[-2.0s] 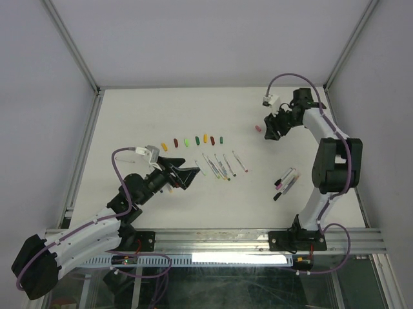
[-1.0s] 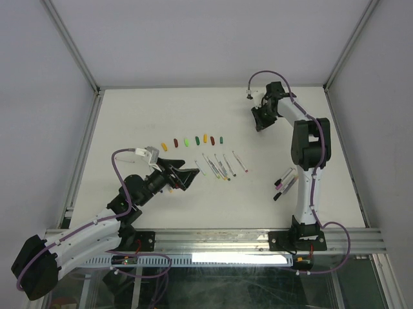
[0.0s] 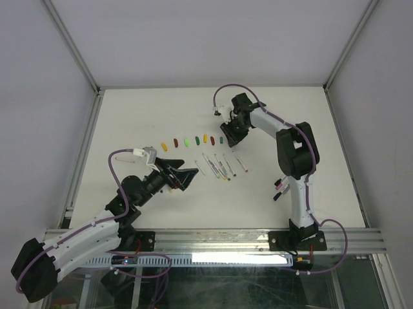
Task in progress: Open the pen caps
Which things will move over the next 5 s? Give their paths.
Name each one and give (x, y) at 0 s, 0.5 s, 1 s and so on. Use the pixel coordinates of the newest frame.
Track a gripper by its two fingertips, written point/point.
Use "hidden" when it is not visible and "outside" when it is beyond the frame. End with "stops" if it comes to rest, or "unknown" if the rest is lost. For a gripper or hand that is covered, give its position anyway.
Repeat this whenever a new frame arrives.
white pen with black tip: (285, 175) (285, 175) (285, 175) (285, 175) (285, 175) (285, 175) (283, 174) (281, 173) (278, 170) (278, 168) (273, 168)
black pen cap: (277, 182) (277, 182) (277, 182) (277, 182) (277, 182) (277, 182) (276, 180) (272, 178) (269, 175) (268, 170) (263, 167)
robot's left gripper: (183, 160)/(197, 168) (182, 160)/(196, 168) (183, 161)/(197, 168) (185, 162)/(198, 169) (185, 162)/(198, 170) (185, 162)/(198, 170) (185, 162)/(198, 170) (185, 162)/(199, 170) (185, 162)/(199, 170) (188, 163)/(200, 171) (201, 170)/(211, 177)
robot's right gripper: (231, 146)/(234, 143) (243, 142)/(247, 136) (287, 165)/(285, 157) (285, 173)/(282, 167) (282, 175)/(280, 170) (282, 178)/(279, 173) (281, 175)/(279, 172) (279, 177)/(277, 173) (275, 173)/(274, 171) (274, 170)/(274, 169) (269, 169)/(269, 168)

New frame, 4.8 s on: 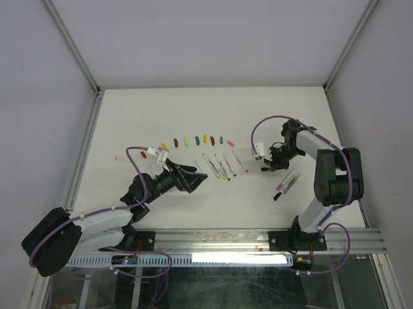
white pen with black tip: (274, 169) (271, 165) (267, 162) (259, 159) (251, 156) (246, 160) (228, 168) (223, 174) (225, 176) stops
black pen cap: (265, 169) (261, 163) (257, 156) (250, 153) (244, 149) (239, 153) (220, 161) (215, 168) (217, 170) stops
robot's left gripper: (196, 168)/(206, 174) (212, 167)/(222, 175) (229, 152)/(239, 153) (239, 144)/(248, 141) (245, 143)/(247, 142) (241, 148)/(241, 147) (219, 158)/(219, 158) (218, 161)/(218, 162) stops
robot's right gripper: (271, 169)/(271, 169) (267, 167)/(267, 167) (262, 157)/(262, 157) (255, 149)/(255, 148) (245, 151)/(245, 151) (243, 157)/(247, 150) (241, 163)/(242, 151) (239, 173)/(240, 162) (236, 174)/(236, 164) (234, 176)/(235, 165) (231, 178)/(232, 168)

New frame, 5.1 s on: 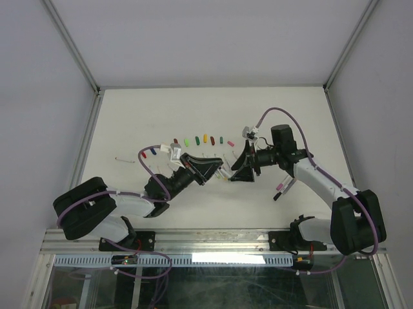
white pen with black tip: (227, 174) (231, 176) (231, 177) (238, 172) (255, 159) (256, 160) (253, 161) stops
black pen cap: (219, 168) (223, 170) (198, 143) (180, 137) (187, 150) (192, 158) (193, 161) hidden hidden hidden (241, 142)
robot's left gripper: (221, 160)/(222, 161) (227, 160)/(228, 161) (212, 146)/(213, 147) (171, 125)/(172, 125) (186, 143)/(187, 143) (192, 151)/(193, 151) (194, 153)/(194, 153) (199, 154)/(200, 153) (223, 144)/(224, 144) (238, 141)/(239, 141) (239, 141)/(242, 140)
robot's right gripper: (230, 179)/(231, 169) (226, 178)/(226, 175) (225, 176)/(225, 176) (230, 176)/(230, 176) (251, 157)/(252, 157) (253, 160)/(254, 160) (250, 161)/(253, 160) (249, 161)/(253, 159) (249, 156)/(253, 155) (259, 152)/(263, 152) (260, 152)/(264, 152)

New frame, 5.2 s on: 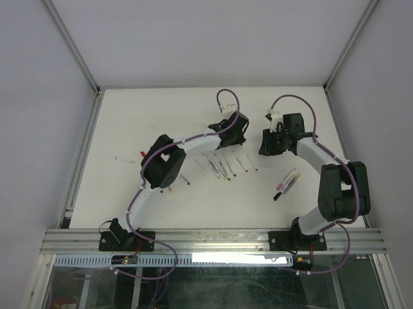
white pen with magenta tip: (287, 178) (287, 178) (287, 178) (287, 178) (287, 178) (287, 178) (287, 178) (285, 175) (282, 170) (279, 165) (275, 160)
magenta pen cap: (279, 187) (279, 187) (279, 187) (279, 187) (279, 187) (279, 187) (279, 187) (276, 182) (271, 174) (268, 167) (263, 158)
robot's left gripper: (239, 140)/(242, 139) (237, 139)/(243, 138) (222, 131)/(235, 132) (191, 152)/(208, 161) (185, 160)/(200, 169) (184, 161)/(200, 171) (183, 160)/(199, 169) (182, 160)/(198, 168) (183, 160)/(198, 168) (189, 163)/(203, 169) (205, 161)/(218, 166)
robot's right gripper: (260, 152)/(264, 152) (259, 152)/(263, 152) (259, 152)/(262, 150) (260, 166)/(260, 152) (278, 176)/(272, 161) (285, 175)/(280, 165) (286, 180)/(281, 171) (285, 179)/(281, 172) (282, 173)/(280, 168) (280, 168)/(280, 167) (274, 159)/(274, 158)

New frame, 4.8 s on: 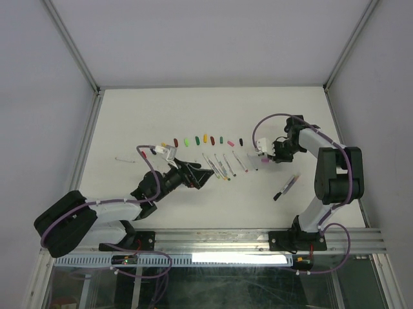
white pen with magenta tip: (276, 160) (272, 158) (268, 155) (265, 153) (264, 153) (263, 154) (259, 156) (248, 164) (241, 175) (240, 174) (236, 168)
magenta pen cap: (265, 160) (260, 154) (257, 148) (255, 145) (254, 145) hidden hidden hidden hidden hidden (224, 159)
robot's left gripper: (200, 164)/(213, 170) (217, 155)/(229, 157) (233, 146)/(244, 144) (243, 142)/(252, 139) (251, 142)/(258, 139) (256, 141)/(257, 141) (253, 142)/(254, 142) (242, 147)/(243, 147) (234, 158)/(235, 159) (235, 159)/(236, 160) (229, 154)/(230, 155)
robot's right gripper: (276, 161)/(276, 160) (270, 158)/(270, 157) (266, 154)/(266, 153) (263, 151)/(264, 150) (262, 151)/(262, 150) (262, 152)/(262, 151) (262, 151)/(264, 144) (255, 157)/(258, 145) (242, 176)/(243, 165) (234, 179)/(234, 173) (230, 174)/(231, 173)

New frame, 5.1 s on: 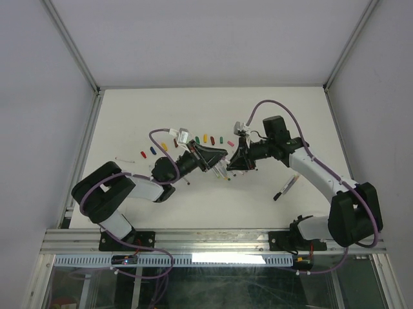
white pen with magenta tip: (235, 167) (243, 170) (263, 154) (265, 159) (262, 161) stops
magenta pen cap: (224, 159) (188, 126) (189, 143) (191, 151) (193, 154) (199, 158) (221, 151) (238, 144) hidden hidden (255, 141)
robot's left gripper: (224, 148)/(225, 149) (187, 118)/(188, 118) (190, 136)/(190, 136) (192, 144)/(193, 144) (194, 147)/(194, 147) (199, 151)/(200, 151) (226, 145)/(227, 145) (247, 135)/(249, 134) (251, 137)/(253, 136) stops
robot's right gripper: (228, 168)/(228, 167) (236, 171)/(237, 170) (259, 153)/(261, 152) (261, 159)/(262, 159) (259, 160)/(262, 160) (258, 161)/(263, 160) (260, 156)/(265, 155) (266, 150)/(271, 148) (269, 148)/(275, 147) stops

